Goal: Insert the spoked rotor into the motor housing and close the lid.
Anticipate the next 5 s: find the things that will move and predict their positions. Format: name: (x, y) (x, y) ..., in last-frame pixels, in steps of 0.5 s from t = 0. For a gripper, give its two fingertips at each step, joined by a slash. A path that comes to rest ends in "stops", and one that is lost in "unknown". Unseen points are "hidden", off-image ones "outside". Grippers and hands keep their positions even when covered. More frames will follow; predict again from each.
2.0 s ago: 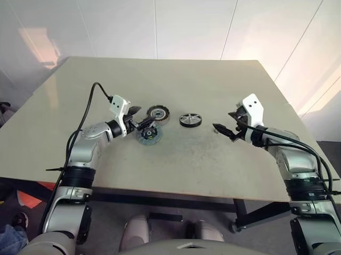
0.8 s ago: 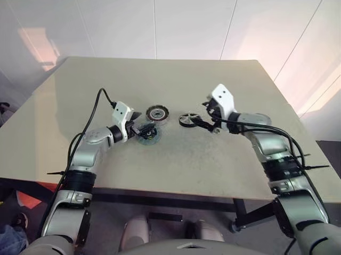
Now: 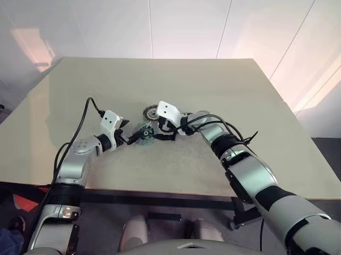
grey round lid: (145, 133) (145, 133) (145, 131) (144, 128) (144, 122) (144, 119) (144, 119) (143, 119) (145, 115) (150, 109) (151, 108)
motor housing with copper coils: (154, 114) (154, 114) (156, 113) (160, 112) (165, 112) (165, 112) (166, 112) (165, 112) (167, 110) (171, 109) (171, 109)
right gripper: (152, 136)/(159, 117) (152, 134)/(158, 117) (155, 129)/(159, 116) (158, 125)/(160, 116) (160, 119)/(162, 114) (163, 112)/(165, 107) (164, 117)/(167, 109) (163, 119)/(166, 112) (163, 117)/(166, 112) (164, 115)/(168, 110) (164, 111)/(167, 106)

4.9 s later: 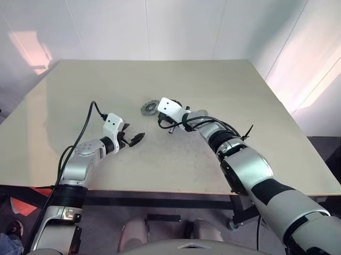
grey round lid: (151, 108) (151, 106) (150, 106) (152, 106) (154, 106) (154, 104) (153, 103) (150, 113) (160, 120) (161, 122) (159, 125)
motor housing with copper coils: (172, 109) (171, 110) (172, 112) (172, 110) (172, 110) (171, 110) (170, 110) (169, 121) (181, 129) (182, 133) (179, 136)
spoked rotor: hidden (189, 122) (189, 122) (188, 126) (188, 127) (188, 127) (189, 127) (193, 127) (205, 127) (208, 128) (208, 128)
right gripper: (165, 114)/(168, 109) (161, 99)/(165, 96) (165, 112)/(168, 107) (166, 116)/(169, 110) (165, 116)/(169, 110) (163, 113)/(167, 108) (161, 112)/(166, 107) (164, 124)/(168, 119) (176, 135)/(179, 129) (177, 138)/(181, 132) (174, 140)/(179, 132)

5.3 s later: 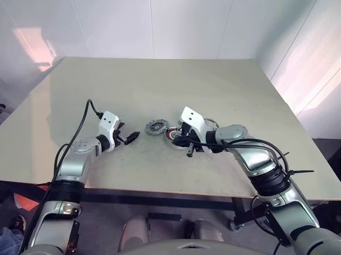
left gripper: (140, 132)/(125, 123) (142, 130)/(127, 122) (144, 128)/(129, 120) (148, 129)/(133, 119) (146, 130)/(132, 120) stops
right gripper: (172, 141)/(178, 133) (201, 128)/(209, 117) (239, 110)/(248, 97) (230, 129)/(237, 117) (218, 127)/(225, 119) (214, 129)/(220, 124) (214, 134)/(220, 129) (214, 134)/(219, 129) (234, 124)/(237, 119) (209, 127)/(212, 123) (182, 137)/(186, 132)

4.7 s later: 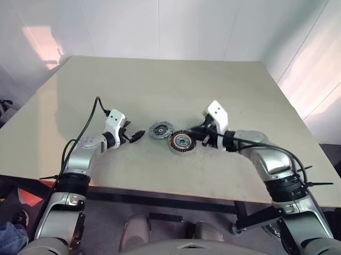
right gripper: (186, 132)/(190, 129) (179, 140)/(184, 134) (178, 140)/(184, 135) (178, 141)/(184, 137) (178, 143)/(183, 137) (178, 144)/(185, 134) (180, 139)/(187, 130) (180, 136)/(188, 128) (179, 139)/(188, 130) (185, 127)/(196, 118) (215, 118)/(219, 114)

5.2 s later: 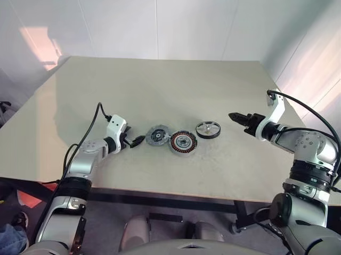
grey round lid: (159, 135) (159, 135) (159, 135) (159, 135) (159, 135) (159, 135) (159, 135) (159, 136) (161, 138) (164, 140) (164, 140)
motor housing with copper coils: (184, 143) (184, 143) (184, 143) (184, 143) (184, 143) (183, 143) (183, 143) (184, 143) (188, 142) (191, 142) (191, 142)
spoked rotor: (208, 130) (208, 130) (207, 128) (199, 119) (190, 123) (187, 130) (183, 136) (184, 139) (188, 139) (191, 140) (191, 140)
right gripper: (229, 115)/(230, 114) (221, 124)/(221, 122) (213, 131)/(213, 128) (206, 124)/(205, 122) (197, 128)/(197, 126) (194, 134)/(193, 132) (190, 140)/(190, 138) (191, 138)/(191, 136) (195, 131)/(196, 129) (197, 128)/(199, 125) (185, 136)/(193, 130)

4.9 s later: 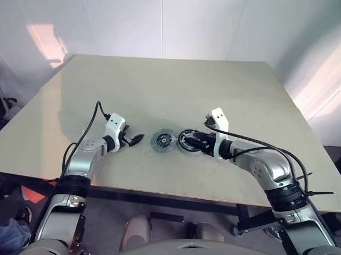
grey round lid: (164, 140) (164, 141) (162, 141) (162, 141) (161, 141) (158, 141) (155, 136) (156, 127) (157, 116) (149, 127) (147, 129)
motor housing with copper coils: (191, 142) (191, 142) (190, 142) (189, 142) (188, 142) (184, 141) (181, 139) (180, 137) (174, 132) (167, 139) (167, 140)
spoked rotor: (191, 140) (191, 141) (190, 140) (189, 140) (188, 140) (184, 140) (181, 136) (181, 134) (175, 131) (167, 138) (167, 138)
right gripper: (184, 139)/(192, 133) (188, 125)/(196, 115) (196, 139)/(194, 125) (201, 146)/(199, 137) (199, 146)/(198, 137) (195, 146)/(193, 137) (192, 145)/(191, 136) (189, 143)/(189, 133) (178, 140)/(180, 129) (167, 157)/(172, 130) (178, 142)/(172, 116)

